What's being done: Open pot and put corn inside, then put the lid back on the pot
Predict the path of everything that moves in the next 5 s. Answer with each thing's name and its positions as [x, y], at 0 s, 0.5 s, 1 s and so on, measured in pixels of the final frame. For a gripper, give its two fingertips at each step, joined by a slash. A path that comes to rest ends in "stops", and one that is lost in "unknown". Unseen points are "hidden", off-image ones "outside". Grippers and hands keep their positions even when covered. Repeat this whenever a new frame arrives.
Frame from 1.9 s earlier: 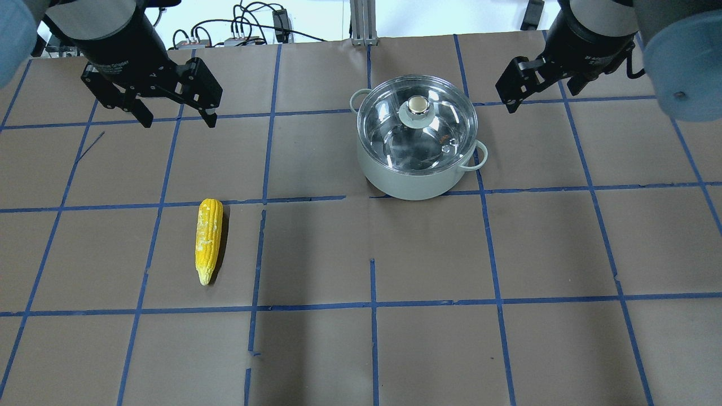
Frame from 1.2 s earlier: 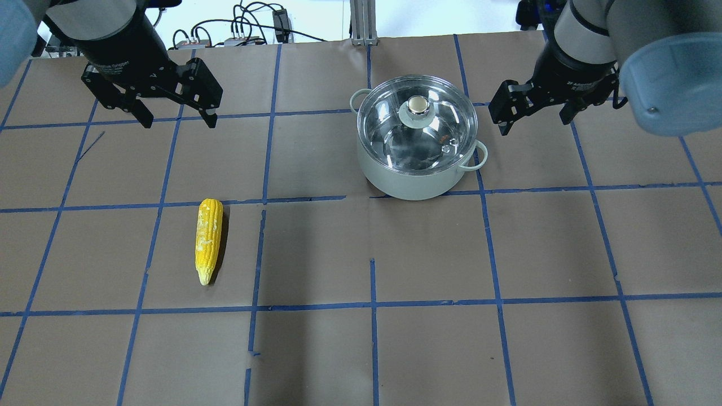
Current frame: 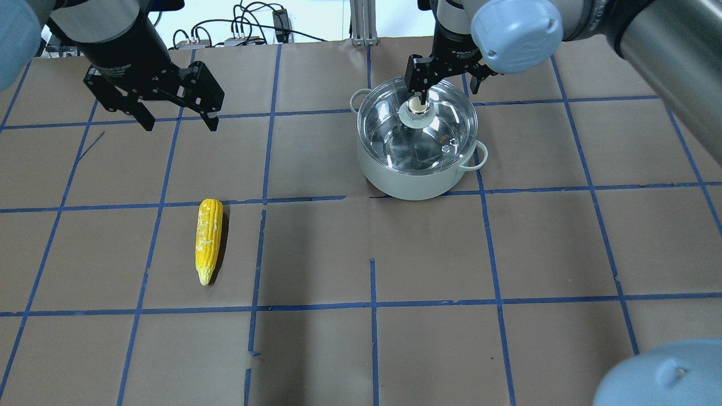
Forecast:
glass pot lid: [416, 124] [416, 124] [416, 124] [416, 124] [418, 124] [424, 109] [452, 95] [522, 116] [549, 139] [555, 144] [565, 140]
robot's left gripper: [154, 126]/[213, 126] [154, 126]/[213, 126] [153, 126]/[213, 126] [153, 125]/[212, 125] [153, 125]/[212, 125] [153, 125]/[212, 125] [151, 129]/[209, 129] [130, 169]/[180, 171] [165, 202]/[207, 204] [188, 219]/[225, 219] [200, 224]/[219, 225]
robot's right gripper: [424, 101]/[471, 92] [409, 97]/[454, 89] [399, 104]/[442, 96] [400, 108]/[439, 101] [406, 109]/[432, 105] [408, 96]/[432, 92] [434, 72]/[460, 67] [510, 92]/[540, 87] [537, 122]/[569, 116] [540, 123]/[572, 117] [550, 120]/[582, 114]

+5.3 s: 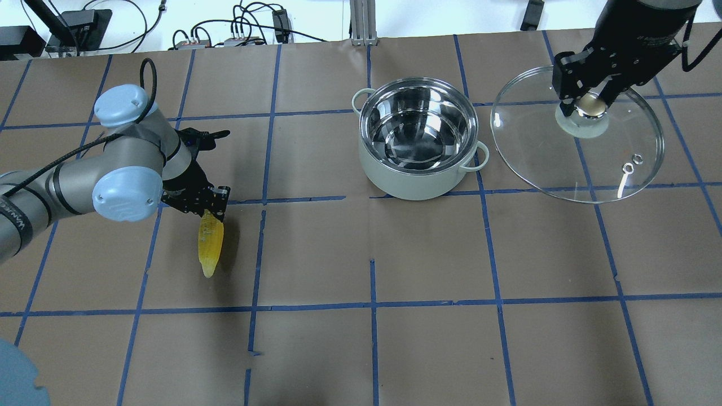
glass pot lid: [578, 134] [578, 139] [579, 144] [578, 149] [572, 151] [564, 147] [510, 129] [441, 121] [424, 122] stops
yellow corn cob: [211, 236] [273, 194] [336, 153] [387, 124] [399, 131] [404, 136] stops
robot's left gripper: [207, 215]/[220, 214] [247, 166]/[260, 166] [318, 117]/[331, 117] [379, 102]/[391, 100] [385, 109]/[403, 107] [366, 99]/[409, 97] [309, 78]/[354, 78] [212, 98]/[263, 100] [174, 107]/[230, 109] [162, 102]/[219, 103] [144, 109]/[202, 109]
robot's right gripper: [565, 112]/[598, 107] [572, 117]/[605, 110] [568, 125]/[600, 119] [564, 128]/[595, 122] [559, 131]/[589, 125] [557, 130]/[587, 124] [501, 108]/[530, 101] [426, 105]/[450, 96] [408, 103]/[430, 95] stops

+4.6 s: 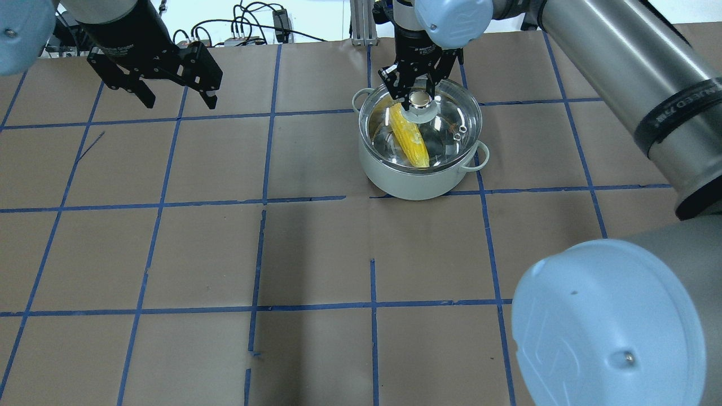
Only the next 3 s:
robot's left gripper: [155, 103]/[212, 103] [142, 111]/[201, 111] stops

